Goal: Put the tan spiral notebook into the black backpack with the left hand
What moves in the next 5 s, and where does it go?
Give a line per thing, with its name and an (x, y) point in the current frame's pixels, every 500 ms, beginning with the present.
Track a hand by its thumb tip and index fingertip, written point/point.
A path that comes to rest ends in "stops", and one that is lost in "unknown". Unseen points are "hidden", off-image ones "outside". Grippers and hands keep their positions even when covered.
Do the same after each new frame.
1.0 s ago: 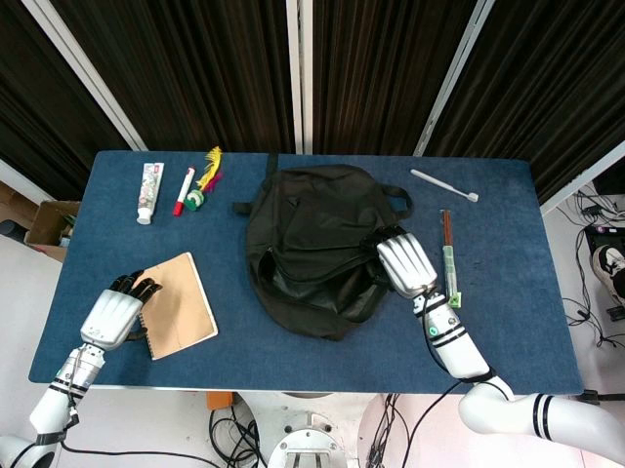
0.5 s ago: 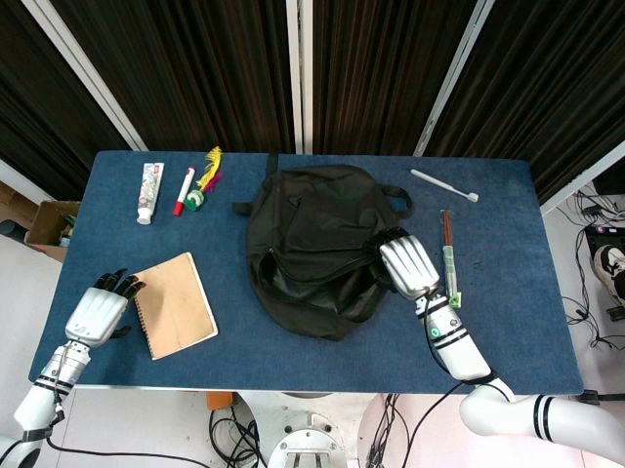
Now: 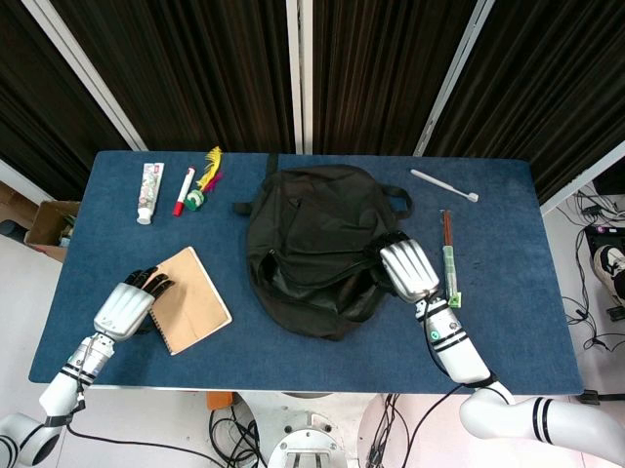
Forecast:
tan spiral notebook: (185, 299) (201, 287) (209, 270) (210, 266) (209, 265) (203, 267) (194, 274) (234, 290) (285, 298) (308, 309) (322, 299)
left robot hand: (154, 328)/(174, 283) (183, 319)/(195, 273) (193, 296)/(203, 264) (195, 292)/(197, 274) (193, 291)/(191, 279) (186, 292)/(186, 281) (178, 302)/(181, 292) (215, 318)/(223, 314) (266, 320)/(275, 320) (290, 330)/(300, 334) (308, 321)/(318, 326)
right robot hand: (373, 272)/(365, 251) (374, 271)/(367, 251) (374, 269)/(368, 249) (376, 265)/(370, 246) (376, 264)/(371, 245) (376, 262)/(371, 244) (367, 242)/(361, 225) (346, 221)/(346, 204) (336, 211)/(337, 193) stops

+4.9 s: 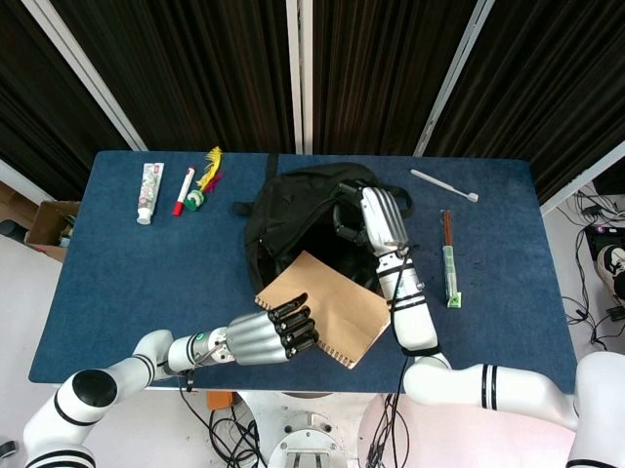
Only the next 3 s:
tan spiral notebook: (324, 308) (312, 270) (304, 255) stops
left robot hand: (309, 331)/(318, 337) (307, 285)/(316, 287) (306, 271)/(316, 270) (290, 265)/(298, 254) (209, 271)/(213, 244) (130, 284)/(126, 247) (83, 298)/(73, 260)
right robot hand: (337, 207)/(339, 188) (331, 217)/(333, 198) (324, 228)/(326, 208) (330, 235)/(331, 215) (347, 260)/(341, 242) (405, 279)/(399, 249) (477, 286)/(478, 236)

